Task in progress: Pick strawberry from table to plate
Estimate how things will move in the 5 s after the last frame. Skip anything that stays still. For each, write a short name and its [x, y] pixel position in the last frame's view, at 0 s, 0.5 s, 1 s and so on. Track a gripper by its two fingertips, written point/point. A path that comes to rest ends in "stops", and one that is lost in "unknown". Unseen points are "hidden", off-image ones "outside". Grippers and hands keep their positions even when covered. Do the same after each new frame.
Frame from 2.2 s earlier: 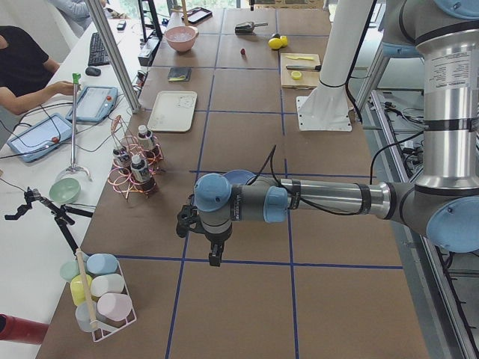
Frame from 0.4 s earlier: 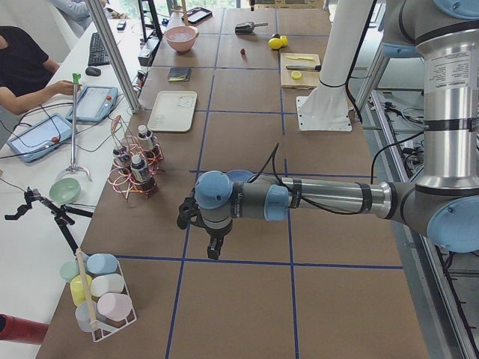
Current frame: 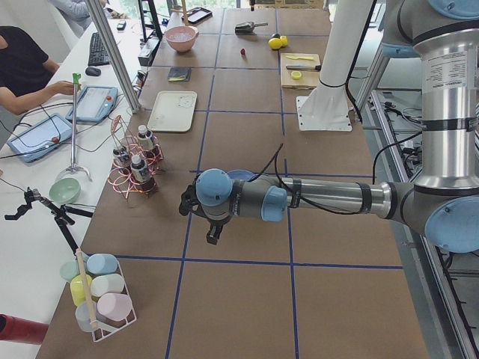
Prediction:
blue plate: [239, 188] [239, 188] [239, 188] [239, 188] [239, 188] [243, 186] [241, 144] [239, 111] [240, 110] stops
robot's left gripper: [217, 237]/[226, 212] [225, 221]/[234, 200] [234, 218]/[239, 198] [237, 218]/[242, 201] [238, 216]/[241, 204] [239, 206]/[239, 204] [231, 169]/[231, 168] [244, 125]/[244, 125] [248, 120]/[248, 119] stops

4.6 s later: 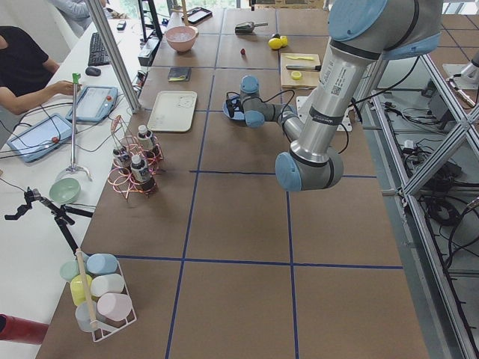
robot's left gripper: [247, 122]/[247, 121] [247, 123]/[246, 119] [248, 117]/[246, 109] [248, 113]/[246, 104] [249, 113]/[246, 103] [249, 113]/[246, 103] [249, 113]/[246, 103] [249, 113]/[246, 102] [249, 110]/[246, 100] [244, 111]/[242, 100] [241, 118]/[239, 107]
robot's right gripper: [252, 13]/[250, 9] [252, 13]/[250, 9] [253, 17]/[250, 14] [249, 33]/[248, 27] [242, 49]/[243, 43] [243, 55]/[243, 48] [243, 56]/[243, 50] [242, 55]/[242, 53] [242, 59]/[242, 57] [248, 85]/[249, 83] [244, 102]/[246, 99]

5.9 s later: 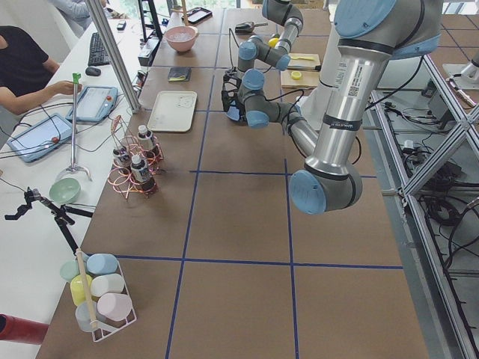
robot's left gripper: [240, 121]/[238, 109] [240, 121]/[239, 109] [240, 121]/[239, 109] [239, 124]/[238, 112] [233, 140]/[233, 128] [230, 161]/[234, 149] [220, 191]/[228, 178] [218, 226]/[230, 207] [227, 239]/[235, 215] [230, 245]/[233, 220] [235, 261]/[239, 234]
robot's right gripper: [240, 110]/[242, 107] [240, 111]/[242, 108] [240, 112]/[242, 107] [239, 102]/[244, 94] [240, 66]/[243, 60] [238, 37]/[238, 30] [242, 19]/[240, 13] [244, 14]/[242, 9] stops

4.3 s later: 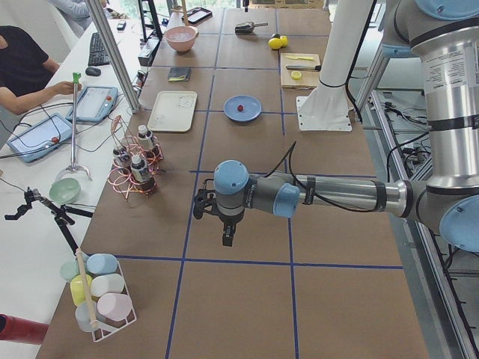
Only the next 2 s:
robot's left gripper: [229, 241]/[233, 217] [233, 255]/[237, 229] [234, 262]/[239, 235] [229, 262]/[236, 235] [228, 256]/[235, 230]

